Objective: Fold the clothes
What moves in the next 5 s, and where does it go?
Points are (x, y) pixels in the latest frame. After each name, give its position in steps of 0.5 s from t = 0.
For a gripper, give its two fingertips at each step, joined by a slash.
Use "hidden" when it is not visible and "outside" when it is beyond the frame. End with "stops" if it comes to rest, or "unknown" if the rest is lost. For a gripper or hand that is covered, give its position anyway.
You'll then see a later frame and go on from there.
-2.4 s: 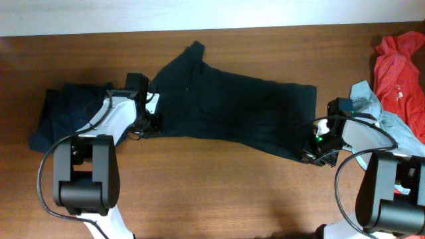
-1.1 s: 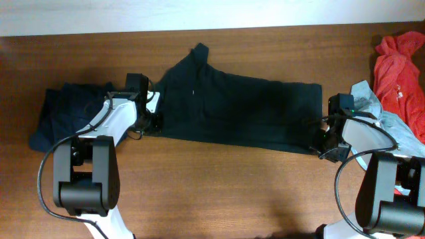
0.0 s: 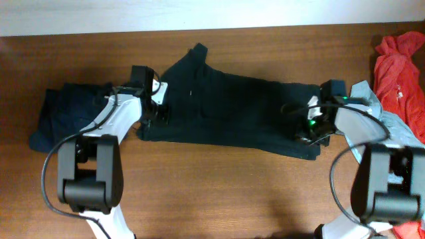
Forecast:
dark green T-shirt: (230, 110) (232, 115) (235, 124) (236, 131) stops
robot's left gripper: (162, 118)/(166, 118) (165, 127)/(165, 127) (166, 155)/(166, 155) (159, 145)/(163, 144) (157, 69)/(175, 72) (175, 74)/(186, 78) (182, 77)/(192, 81) (187, 77)/(188, 78) (182, 67)/(191, 69) (184, 70)/(193, 72) (189, 75)/(189, 75)
robot's right gripper: (292, 138)/(297, 140) (298, 151)/(303, 153) (304, 159)/(309, 160) (305, 157)/(314, 160) (307, 120)/(325, 126) (304, 123)/(322, 129) (304, 124)/(322, 131) stops

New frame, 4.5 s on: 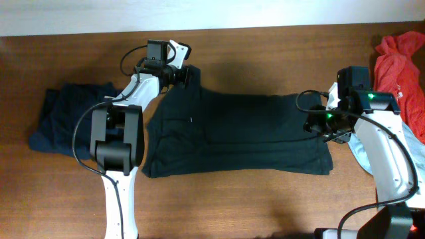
robot's left gripper: (184, 69)/(194, 73) (189, 74)/(189, 74) (183, 72)/(183, 72) (178, 107)/(178, 107) (177, 117)/(177, 117) (178, 118)/(178, 118) (183, 123)/(183, 123) (181, 132)/(181, 132) (179, 141)/(179, 141) (173, 127)/(184, 128) (183, 117)/(193, 118)
robot's right gripper: (304, 126)/(322, 133) (304, 127)/(322, 133) (304, 127)/(322, 133) (304, 124)/(322, 130) (304, 123)/(322, 130) (304, 123)/(322, 130) (304, 125)/(322, 131) (304, 125)/(322, 131) (304, 125)/(322, 131) (304, 118)/(322, 124) (304, 91)/(326, 96)

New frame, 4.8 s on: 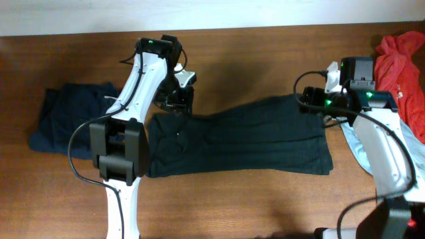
robot's left gripper: (180, 113)/(191, 115) (183, 119)/(192, 120) (183, 119)/(192, 120) (183, 119)/(192, 121) (183, 119)/(189, 121) (179, 103)/(186, 104) (178, 101)/(185, 103) stops
robot's right gripper: (299, 100)/(323, 105) (311, 94)/(331, 99) (306, 93)/(325, 96) (305, 94)/(316, 96) (309, 98)/(311, 99) (321, 102)/(324, 103) (321, 107)/(326, 108) (314, 103)/(326, 107) (313, 105)/(324, 108) (317, 110)/(318, 110) (318, 97)/(318, 98)

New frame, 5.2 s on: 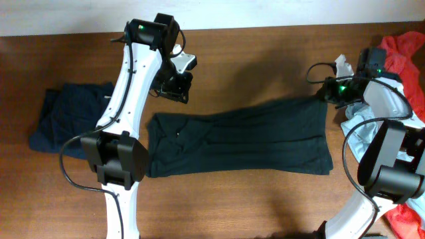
robot's left gripper: (178, 99)/(186, 101) (176, 100)/(183, 101) (137, 84)/(147, 85) (132, 82)/(143, 83) (123, 81)/(139, 83) (178, 115)/(192, 121) (185, 110)/(199, 119) (191, 118)/(197, 123) (190, 119)/(200, 125) (194, 125)/(195, 125) (184, 107)/(184, 107)
robot's right gripper: (318, 93)/(318, 93) (316, 100)/(317, 100) (317, 112)/(317, 112) (326, 131)/(326, 131) (327, 131)/(327, 131) (325, 128)/(325, 128) (325, 128)/(325, 128) (325, 128)/(325, 128) (325, 128)/(325, 128) (325, 128)/(325, 128) (324, 115)/(325, 115)

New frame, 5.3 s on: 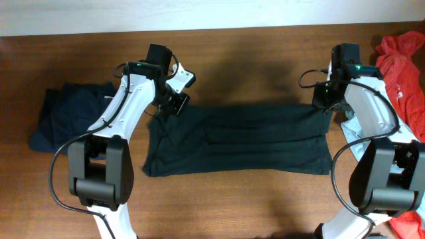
robot's left gripper: (181, 108)/(181, 108) (181, 106)/(181, 106) (181, 107)/(181, 107) (181, 107)/(181, 107) (181, 107)/(181, 107) (181, 107)/(181, 107) (181, 107)/(181, 107) (181, 107)/(181, 107) (181, 107)/(181, 107) (180, 100)/(180, 100) (176, 116)/(176, 116)
robot's right gripper: (324, 103)/(325, 103) (318, 88)/(320, 88) (312, 92)/(321, 92) (310, 88)/(320, 92) (309, 91)/(318, 98) (314, 94)/(315, 94) (305, 85)/(313, 91) (307, 92)/(313, 96) (311, 94)/(311, 94) (314, 99)/(314, 99) (320, 114)/(320, 114)

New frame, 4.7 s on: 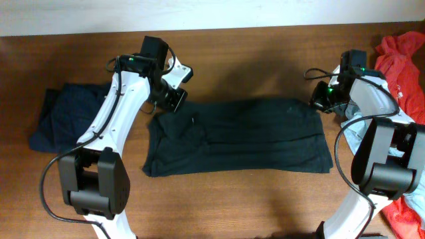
dark green T-shirt: (238, 137) (237, 143) stops
robot's left gripper: (178, 106)/(178, 106) (175, 121)/(175, 121) (173, 128)/(176, 129) (172, 128)/(176, 130) (150, 95)/(153, 95) (142, 105)/(150, 106) (177, 129)/(188, 131) (192, 139)/(192, 139) (191, 156)/(193, 156) (177, 153)/(189, 155) (165, 137)/(176, 137)
robot's right gripper: (314, 106)/(314, 106) (322, 115)/(322, 115) (324, 122)/(324, 122) (329, 129)/(335, 130) (319, 108)/(326, 110) (320, 105)/(343, 110) (304, 119)/(323, 127) (304, 119)/(322, 127) (304, 118)/(322, 126) (307, 117)/(326, 125) (309, 117)/(329, 125)

